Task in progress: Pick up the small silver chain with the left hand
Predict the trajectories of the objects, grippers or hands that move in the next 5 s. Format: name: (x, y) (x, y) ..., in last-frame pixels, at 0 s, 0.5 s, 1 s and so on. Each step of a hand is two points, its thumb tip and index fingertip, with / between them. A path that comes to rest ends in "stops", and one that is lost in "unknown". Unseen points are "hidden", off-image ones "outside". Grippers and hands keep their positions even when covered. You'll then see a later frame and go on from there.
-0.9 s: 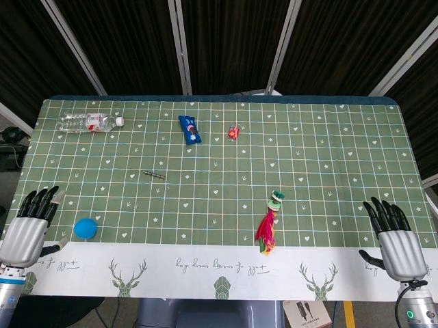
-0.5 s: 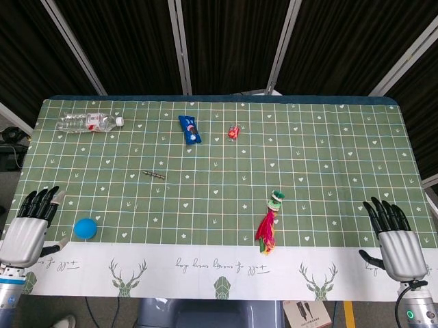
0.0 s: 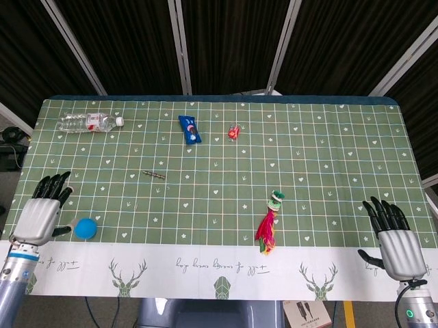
small silver chain: (154, 175) (154, 175) (154, 175) (154, 175) (154, 175) (154, 173) (157, 168) (157, 165) (153, 166) hidden hidden
left robot hand: (77, 221)/(72, 189) (109, 182)/(112, 160) (129, 177)/(132, 158) (144, 174)/(147, 159) (146, 174)/(148, 164) (146, 172)/(148, 166) (149, 166)/(151, 161) (149, 163)/(152, 158) (146, 176)/(149, 170) (141, 195)/(145, 190) (135, 201)/(138, 196)
right robot hand: (359, 251)/(363, 202) (361, 251)/(368, 202) (365, 252)/(375, 203) (367, 253)/(379, 203) stops

